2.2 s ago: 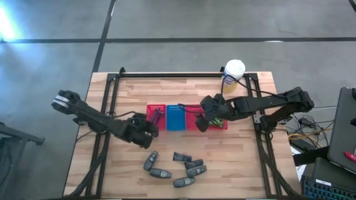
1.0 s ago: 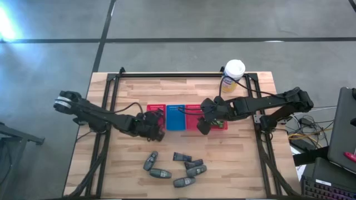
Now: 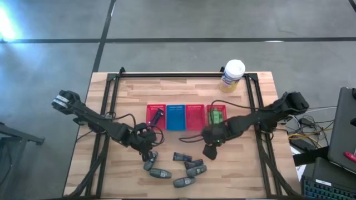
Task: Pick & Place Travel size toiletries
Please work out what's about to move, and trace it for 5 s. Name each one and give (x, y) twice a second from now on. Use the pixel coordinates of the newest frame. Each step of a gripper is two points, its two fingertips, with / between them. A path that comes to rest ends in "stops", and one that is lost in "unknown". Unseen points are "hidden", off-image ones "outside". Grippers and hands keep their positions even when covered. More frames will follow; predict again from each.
small dark tube: (182, 157) (182, 157) (182, 157) (182, 157) (182, 157) (182, 157) (182, 157) (182, 157) (182, 157) (182, 157) (182, 148)
robot's left gripper: (154, 142)/(155, 145) (162, 138)/(163, 144) (156, 131)/(156, 140) (150, 126)/(151, 136) (161, 129)/(165, 137) (165, 130)/(170, 135) (171, 128)/(176, 133) (175, 133)/(175, 142) (181, 149)/(179, 159) (182, 149)/(179, 162) (187, 153)/(185, 162)
robot's right gripper: (205, 151)/(209, 143) (207, 142)/(212, 135) (205, 142)/(213, 135) (202, 140)/(211, 133) (217, 139)/(220, 128) (226, 128)/(228, 120) (222, 124)/(225, 118) (221, 124)/(225, 118) (223, 126)/(227, 118) stops

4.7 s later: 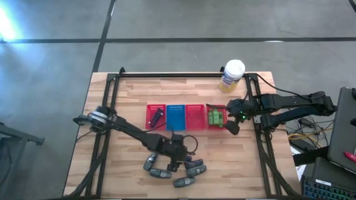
small dark tube: (182, 157) (182, 143) (181, 128) (181, 113) hidden (175, 119) stops
robot's left gripper: (185, 150)/(183, 162) (186, 154)/(185, 162) (179, 142)/(180, 145) (176, 111)/(179, 112) (176, 113)/(180, 115) (175, 112)/(182, 115) (177, 128)/(179, 135) (179, 136)/(180, 143) (171, 148)/(173, 156) (163, 157)/(164, 165) (161, 157)/(162, 165)
robot's right gripper: (224, 127)/(228, 117) (225, 127)/(230, 118) (225, 126)/(229, 118) (224, 122)/(228, 116) (224, 121)/(228, 115) (223, 122)/(228, 114) (219, 125)/(223, 116) (219, 138)/(222, 128) (214, 156)/(214, 146) (206, 163)/(206, 155) (201, 168)/(199, 160)

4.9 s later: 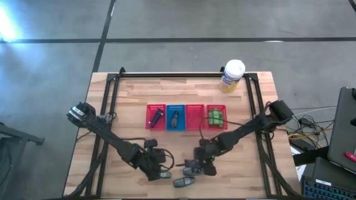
small dark tube: (193, 163) (194, 164) (195, 160) (196, 151) (198, 144) (197, 140) (197, 136) (195, 135) (190, 130) (182, 122) (176, 116)
robot's left gripper: (162, 157)/(162, 165) (162, 156)/(163, 164) (165, 151)/(166, 159) (176, 145)/(178, 153) (188, 143)/(189, 150) (189, 131)/(192, 137) (192, 127)/(194, 132) (193, 129)/(194, 134) (193, 130)/(194, 133) (189, 131)/(189, 132) (175, 114)/(175, 115)
robot's right gripper: (201, 168)/(200, 160) (200, 168)/(199, 162) (202, 165)/(201, 160) (203, 154)/(203, 150) (203, 146)/(204, 141) (206, 141)/(207, 136) (205, 141)/(205, 136) (201, 139)/(202, 134) (198, 139)/(199, 134) (203, 139)/(204, 132) (214, 126)/(220, 118)

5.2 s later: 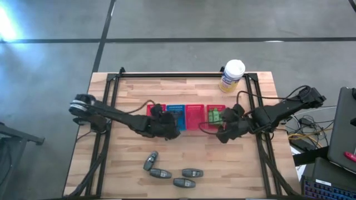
small dark tube: (175, 116) (179, 119) (180, 121) stops
gray roll-on deodorant: (151, 161) (151, 161) (151, 161) (151, 161) (151, 161) (151, 161) (151, 161) (151, 161) (151, 161) (151, 161) (154, 143)
robot's left gripper: (175, 114)/(176, 115) (178, 116)/(178, 117) (177, 123)/(179, 127) (176, 125)/(178, 130) (153, 145)/(156, 149) (144, 154)/(147, 159) (142, 152)/(149, 160) (145, 156)/(152, 162) (149, 156)/(156, 162) (151, 154)/(158, 161) (152, 154)/(157, 160)
robot's right gripper: (216, 126)/(222, 117) (216, 126)/(222, 118) (217, 126)/(222, 119) (217, 131)/(222, 121) (214, 137)/(219, 129) (209, 143)/(217, 136) (204, 151)/(213, 142) stops

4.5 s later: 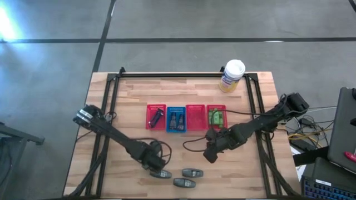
gray roll-on deodorant: (151, 161) (154, 143) (158, 125) (162, 108) (172, 98) (182, 89) (184, 89) (185, 93) (186, 93) stops
robot's left gripper: (151, 154)/(158, 161) (152, 154)/(157, 160) (164, 127)/(169, 132) (163, 101)/(166, 105) (175, 85)/(176, 89) (183, 80)/(182, 81) (187, 86)/(186, 89) (188, 88)/(186, 91) (189, 88)/(187, 91) (189, 87)/(189, 90) (189, 83)/(189, 86)
robot's right gripper: (206, 153)/(214, 143) (206, 153)/(213, 143) (198, 154)/(204, 144) (182, 129)/(192, 115) (184, 119)/(195, 107) (181, 112)/(194, 99) (182, 106)/(195, 94) (182, 102)/(194, 90) (184, 98)/(192, 90) (184, 97)/(195, 88) (183, 99)/(196, 89)

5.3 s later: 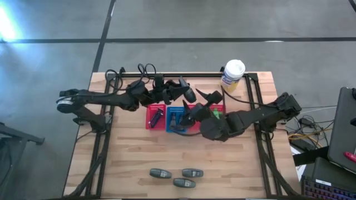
gray roll-on deodorant: (187, 90) (188, 91) (188, 92) (188, 92) (188, 93) (200, 91) (200, 105) (196, 115) stops
robot's left gripper: (189, 84)/(189, 87) (189, 86)/(189, 88) (189, 85)/(189, 88) (189, 85)/(189, 88) (189, 85)/(189, 88) (189, 90)/(191, 95) (180, 108)/(183, 116) (155, 111)/(161, 119) (148, 112)/(153, 116) stops
robot's right gripper: (184, 100)/(196, 89) (183, 97)/(192, 89) (183, 97)/(192, 88) (183, 97)/(192, 88) (184, 96)/(191, 90) (193, 95)/(200, 90) (198, 112)/(205, 108) (191, 122)/(197, 120) (191, 119)/(197, 118) (188, 122)/(197, 118) (193, 127)/(200, 120)

